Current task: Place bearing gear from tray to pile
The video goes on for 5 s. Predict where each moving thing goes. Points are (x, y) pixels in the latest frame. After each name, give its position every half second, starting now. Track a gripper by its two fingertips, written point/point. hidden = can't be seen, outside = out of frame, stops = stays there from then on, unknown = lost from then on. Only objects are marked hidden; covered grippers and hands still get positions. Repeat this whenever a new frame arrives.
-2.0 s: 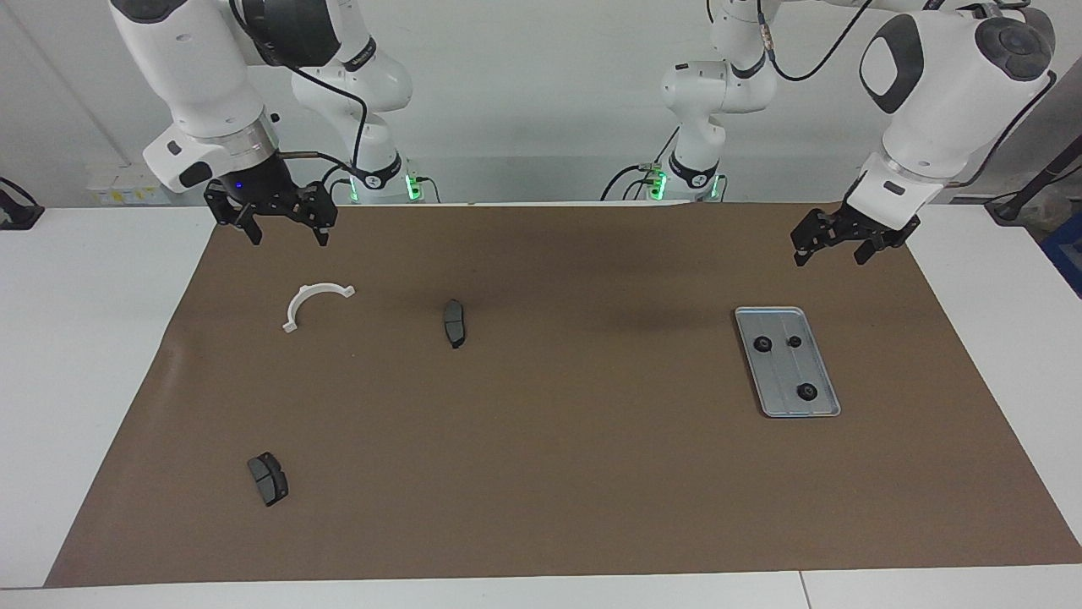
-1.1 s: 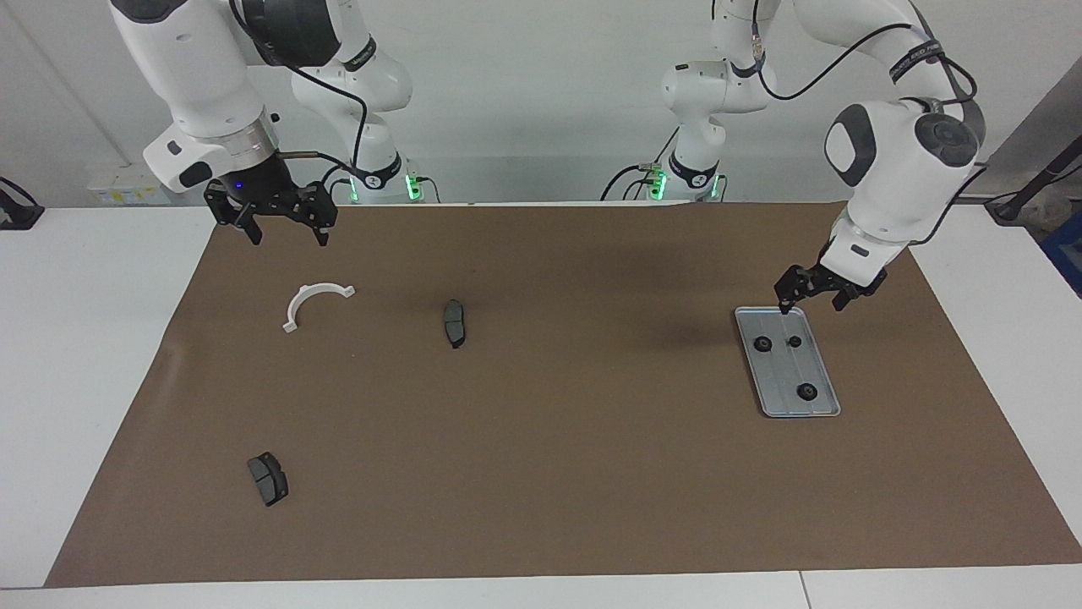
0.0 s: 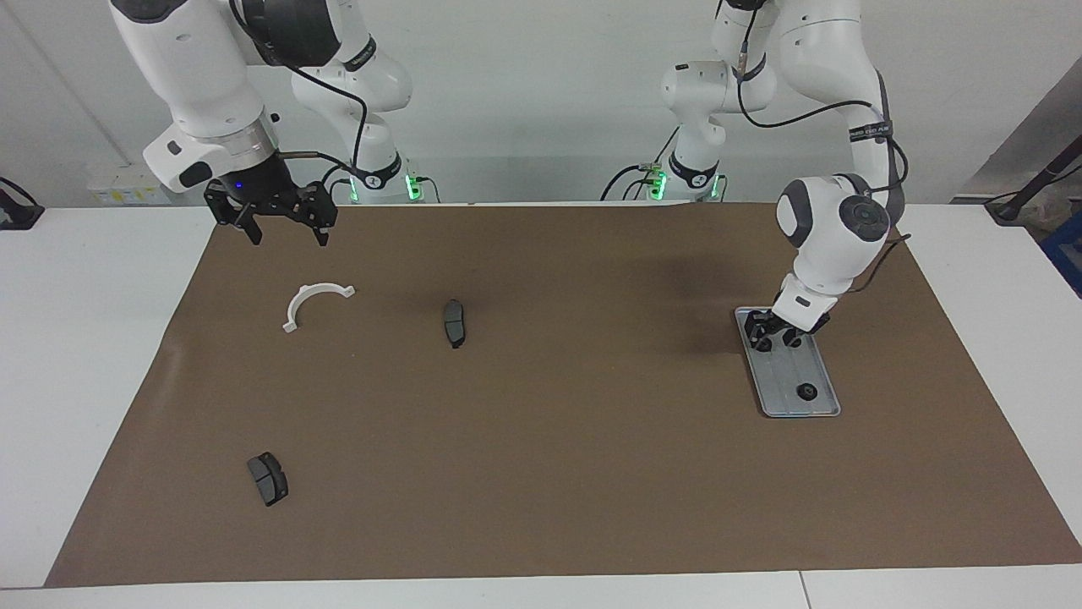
black bearing gear: (762, 343) (762, 343) (762, 343) (762, 343) (762, 350) (644, 346) (595, 342) stops
robot's left gripper: (756, 345)/(787, 342) (752, 345)/(777, 343) (756, 346)/(772, 344) (760, 352)/(776, 350) (699, 364)/(713, 360) (599, 344)/(614, 340) (577, 344)/(602, 337) (691, 377)/(731, 360) (803, 381)/(844, 369) (798, 397)/(828, 389) (799, 399)/(824, 392)
robot's right gripper: (260, 239)/(322, 241) (260, 239)/(322, 241) (260, 239)/(321, 241) (251, 243)/(312, 245) (260, 244)/(322, 246) (260, 245)/(322, 246) (259, 245)/(321, 246) (267, 253)/(328, 253) (354, 286)/(413, 284) (456, 308)/(509, 308) (522, 316)/(571, 319)

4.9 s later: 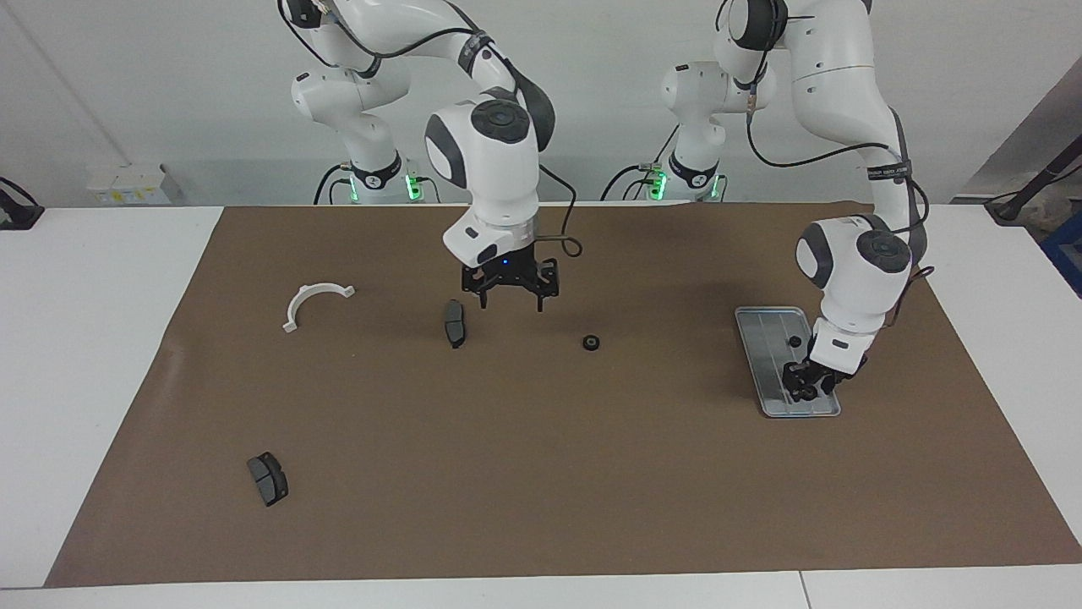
black bearing gear: (590, 342) (590, 342) (590, 342) (590, 342) (590, 342) (590, 342) (580, 347) (489, 377) (387, 404) (348, 406) (321, 406)
black bearing gear: (806, 391) (806, 391) (806, 391) (804, 396) (793, 399) (769, 401) (713, 399) (626, 381) (573, 360) stops
robot's left gripper: (799, 399)/(826, 392) (802, 399)/(819, 395) (801, 401)/(817, 397) (803, 404)/(819, 400) (791, 406)/(807, 402) (771, 408)/(786, 403) (712, 407)/(726, 401) (623, 388)/(638, 382) (571, 366)/(588, 362) (578, 375)/(617, 361) (734, 392)/(774, 376)
robot's right gripper: (509, 308)/(559, 311) (559, 330)/(605, 334) (565, 344)/(609, 348) (564, 346)/(602, 349) (572, 347)/(604, 349) (581, 347)/(598, 348) (571, 351)/(587, 352) (475, 381)/(493, 384) (376, 407)/(394, 408) (328, 407)/(347, 407) (302, 408)/(335, 406)

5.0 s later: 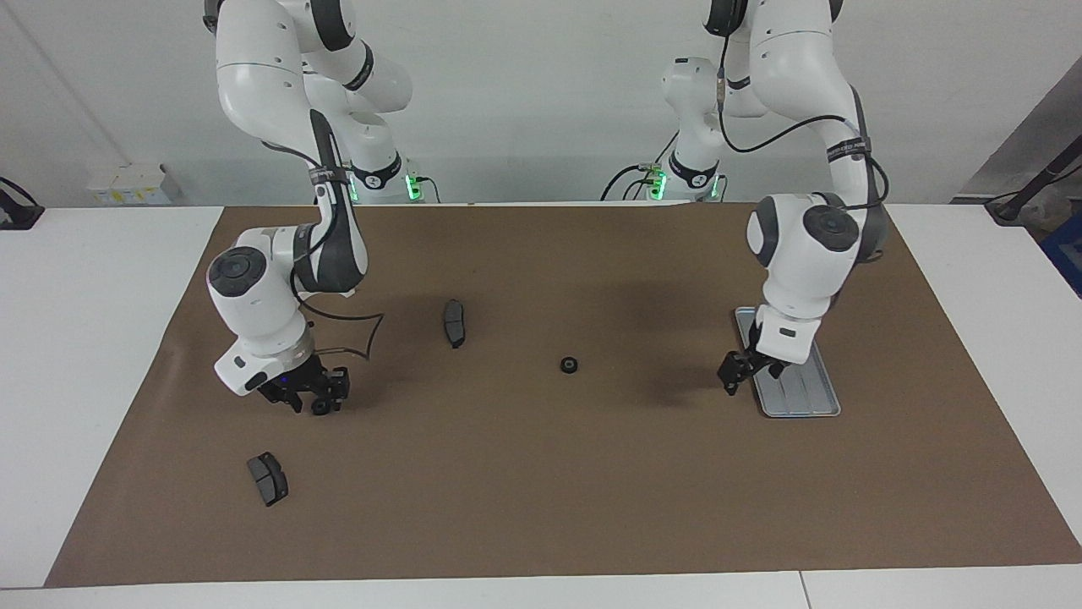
black bearing gear: (568, 364) (568, 364) (568, 364) (568, 364) (568, 364) (568, 364) (568, 364) (568, 364) (521, 376) (429, 365) (325, 358)
small black bearing gear: hidden (795, 340) (795, 340) (795, 340) (795, 340) (795, 340) (795, 340) (773, 360) (659, 357) (588, 357) (580, 360)
robot's left gripper: (734, 392)/(774, 376) (790, 365)/(834, 359) (786, 354)/(822, 350) (784, 349)/(811, 346) (786, 348)/(803, 346) (790, 348)/(800, 347) (796, 354)/(807, 353) (774, 366)/(785, 363) (663, 362)/(673, 359) (578, 350)/(593, 347) (571, 353)/(609, 341)
robot's right gripper: (302, 408)/(335, 406) (348, 404)/(400, 401) (436, 384)/(488, 385) (520, 371)/(568, 376) (543, 370)/(590, 375) (546, 367)/(588, 371) (555, 366)/(583, 368) (561, 367)/(577, 368) (513, 376)/(531, 379) (406, 364)/(424, 366) (313, 358)/(331, 358)

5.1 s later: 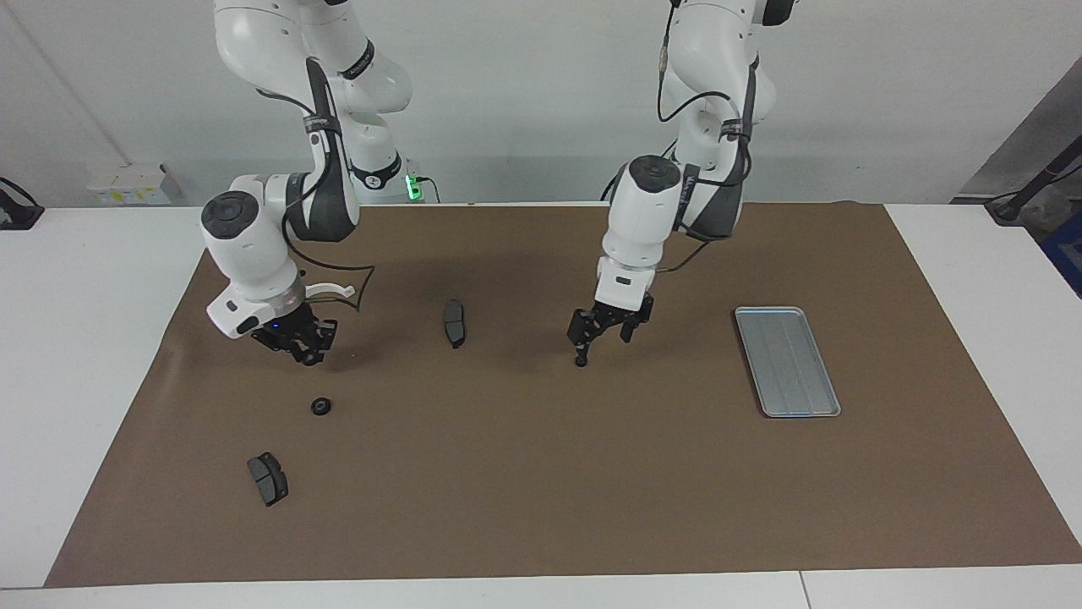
small black bearing gear: (580, 360) (580, 360) (580, 360) (580, 360) (580, 360) (580, 360) (580, 360) (580, 360) (580, 360) (580, 360) (551, 359)
robot's left gripper: (584, 356)/(624, 342) (724, 341)/(768, 326) (821, 274)/(872, 268) (825, 224)/(878, 219) (814, 244)/(866, 239) stops
robot's right gripper: (302, 358)/(320, 357) (285, 365)/(303, 364) (279, 366)/(313, 364) (333, 360)/(383, 360) (424, 360)/(474, 363) (506, 379)/(553, 386) (550, 368)/(593, 372) (561, 366)/(593, 368) (569, 361)/(592, 361) (572, 363)/(584, 363) (544, 360)/(556, 360)

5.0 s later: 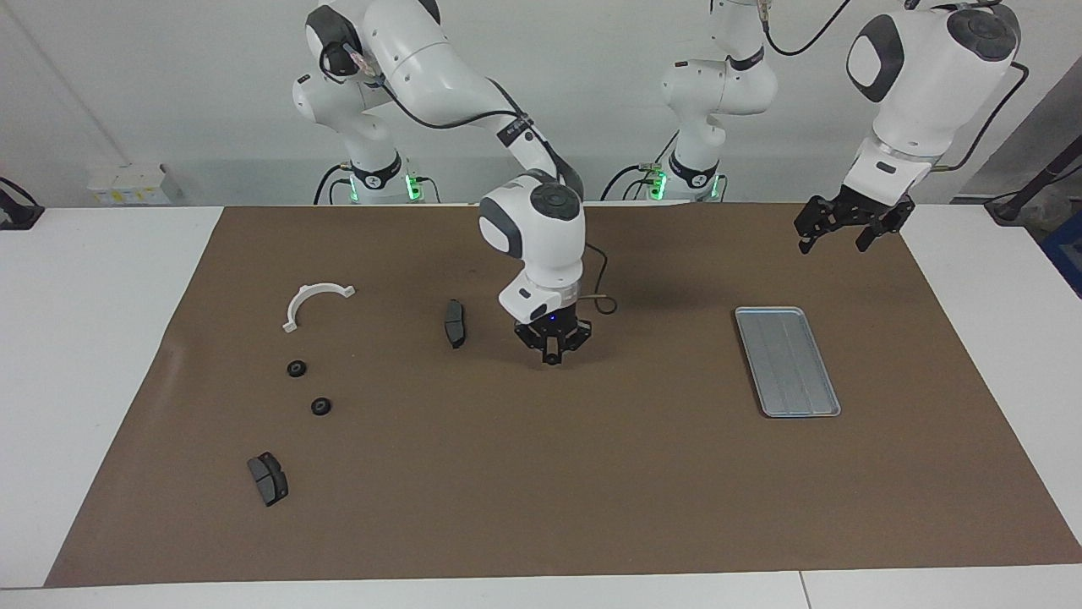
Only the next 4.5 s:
small black bearing gear: (551, 359) (448, 338) (370, 345) (350, 350) (338, 355) stops
robot's right gripper: (544, 360)/(556, 360) (440, 336)/(452, 336) (364, 347)/(376, 346) (332, 352)/(345, 350) (317, 354)/(355, 351) (304, 349)/(355, 344) (280, 323)/(338, 319) (267, 276)/(328, 276) (270, 248)/(331, 248) (272, 242)/(332, 243)

